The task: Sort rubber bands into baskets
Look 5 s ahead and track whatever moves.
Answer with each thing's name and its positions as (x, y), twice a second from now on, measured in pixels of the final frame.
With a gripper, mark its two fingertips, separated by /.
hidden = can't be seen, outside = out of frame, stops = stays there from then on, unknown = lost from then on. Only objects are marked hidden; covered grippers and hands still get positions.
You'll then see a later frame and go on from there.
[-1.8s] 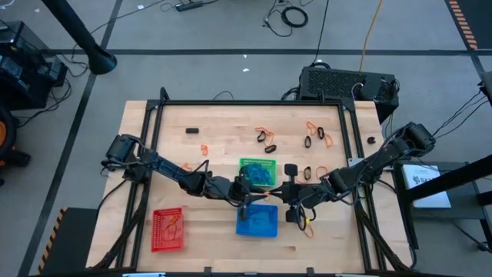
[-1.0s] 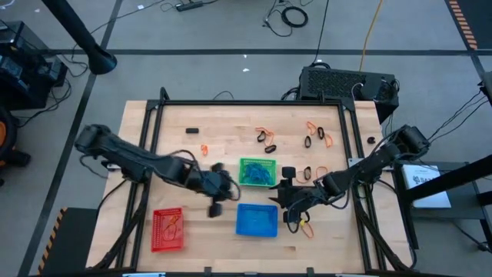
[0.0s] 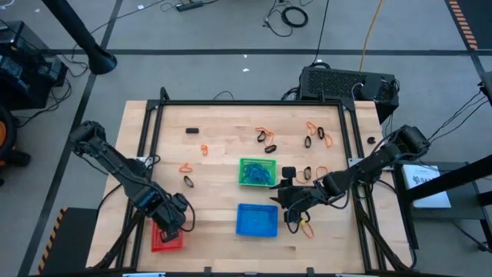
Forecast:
orange rubber band: (301, 177) (301, 177) (301, 177) hidden hidden hidden hidden (264, 181) (263, 183) stops
robot's left gripper: (170, 222)/(170, 223) (170, 221)/(171, 223) (162, 213)/(164, 219) (168, 208)/(170, 213) (168, 207)/(169, 213) (169, 207)/(171, 213) (206, 179)/(208, 185) (245, 168)/(248, 173) (261, 182)/(263, 187) stops
robot's right gripper: (270, 197)/(270, 189) (279, 190)/(279, 182) (305, 164)/(308, 157) (304, 170)/(306, 163) (301, 176)/(301, 169) (297, 171)/(297, 171) (284, 170)/(284, 170) (266, 175)/(266, 175) (265, 180)/(265, 180) stops

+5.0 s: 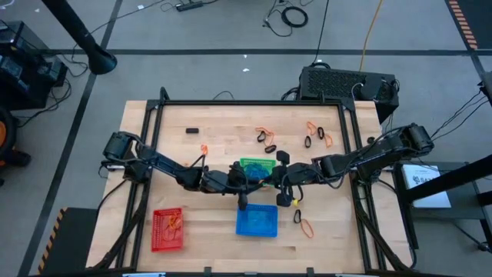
orange rubber band: (262, 185) (259, 188) hidden hidden hidden (171, 227) stops
orange rubber band: (328, 140) (328, 140) (328, 140) (328, 140) (328, 140) (328, 140) (328, 140) hidden hidden hidden (298, 159)
robot's left gripper: (262, 183)/(263, 185) (254, 190)/(254, 191) (196, 218)/(196, 218) (166, 224)/(167, 226) (167, 220)/(169, 226) (208, 184)/(208, 190) (224, 184)/(223, 189) (221, 185)/(220, 191) (223, 186)/(222, 191) (227, 186)/(226, 192) (250, 191)/(249, 198)
robot's right gripper: (262, 181)/(262, 181) (259, 187)/(259, 184) (262, 189)/(262, 182) (266, 191)/(265, 185) (268, 191)/(267, 184) (295, 146)/(298, 140) (325, 134)/(330, 131) (329, 148)/(334, 144) (332, 148)/(332, 148) (329, 151)/(329, 151) (303, 157)/(303, 157)

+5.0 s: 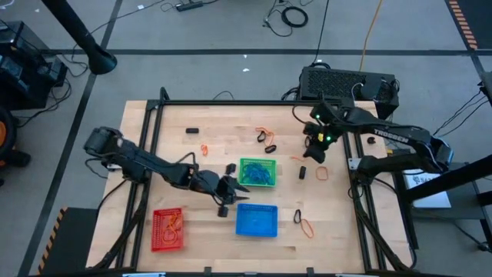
orange rubber band: (298, 159) (286, 167) (277, 173) (274, 173) (273, 172) (273, 172) (264, 173) (253, 175) hidden hidden hidden
robot's left gripper: (250, 191)/(249, 198) (269, 194)/(268, 201) (273, 183)/(272, 194) (274, 180)/(273, 190) (276, 179)/(274, 187) (275, 179)/(274, 181) (269, 177)/(269, 177) (239, 180)/(239, 180) (210, 170)/(210, 170) (173, 217)/(173, 217) (166, 229)/(167, 230)
robot's right gripper: (303, 157)/(303, 157) (285, 170)/(285, 170) (282, 172)/(282, 172) (279, 171)/(279, 171) (279, 171)/(279, 171) (277, 170)/(277, 170) (281, 172)/(281, 172) (280, 175)/(279, 170) (276, 189)/(273, 181) (264, 199)/(261, 192) (258, 181)/(256, 174)

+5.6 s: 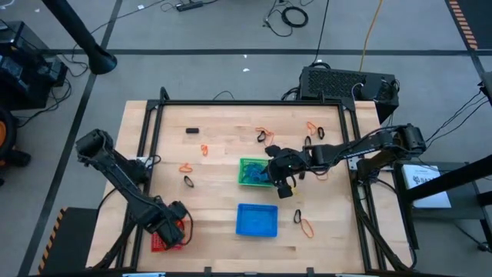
robot's left gripper: (165, 223)/(168, 230) (188, 182)/(191, 188) (197, 149)/(202, 153) (201, 143)/(206, 146) (203, 147)/(207, 150) (208, 150)/(209, 151) (190, 189)/(190, 189) (173, 217)/(173, 217) (173, 229)/(173, 229) stops
robot's right gripper: (263, 181)/(261, 174) (262, 175)/(261, 168) (263, 170)/(262, 163) (265, 170)/(264, 163) (265, 171)/(264, 164) (265, 171)/(264, 164) (265, 171)/(265, 164) (265, 171)/(264, 164) (265, 171)/(264, 164) (282, 169)/(282, 162) (286, 168)/(286, 161)

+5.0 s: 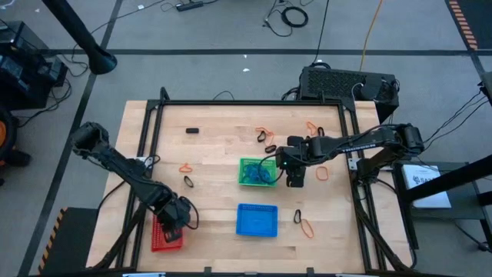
orange rubber band: (269, 138) (269, 138) (269, 138) hidden hidden (263, 129) (261, 132) (258, 137) (255, 143) (253, 146) (252, 146)
orange rubber band: (262, 131) (262, 131) (262, 131) (262, 131) (262, 129) (261, 124) (253, 125) (248, 127) stops
robot's left gripper: (171, 226)/(172, 230) (174, 224)/(176, 228) (207, 181)/(207, 186) (229, 149)/(230, 153) (231, 148)/(231, 152) (234, 146)/(233, 151) (233, 151)/(232, 156) (239, 151)/(239, 155) (250, 143)/(249, 151) stops
robot's right gripper: (286, 168)/(286, 161) (288, 168)/(288, 161) (271, 147)/(272, 141) (266, 140)/(268, 135) (267, 140)/(269, 136) (267, 126)/(267, 126) (263, 131)/(263, 131) (260, 148)/(260, 148) (259, 150)/(259, 150) stops

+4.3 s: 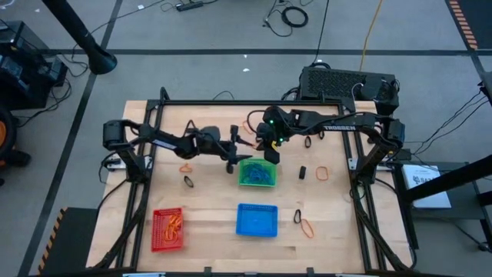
orange rubber band: (254, 146) (252, 146) (251, 146) (251, 147) (251, 148) hidden hidden hidden hidden hidden (168, 229)
robot's left gripper: (254, 145)/(252, 156) (253, 144)/(252, 155) (253, 143)/(252, 152) (252, 146)/(252, 146) (241, 158)/(241, 158) (203, 202)/(203, 202) (170, 227)/(170, 227) (167, 228)/(168, 229) (166, 226)/(167, 232) (168, 224)/(170, 230) (201, 212)/(200, 219)
robot's right gripper: (257, 149)/(257, 149) (256, 150)/(256, 150) (255, 150)/(255, 150) (254, 149)/(254, 149) (258, 151)/(258, 145) (258, 177)/(258, 170) (277, 209)/(278, 200) (301, 222)/(303, 213) (309, 224)/(312, 216) (307, 222)/(310, 214) (306, 223)/(306, 222)

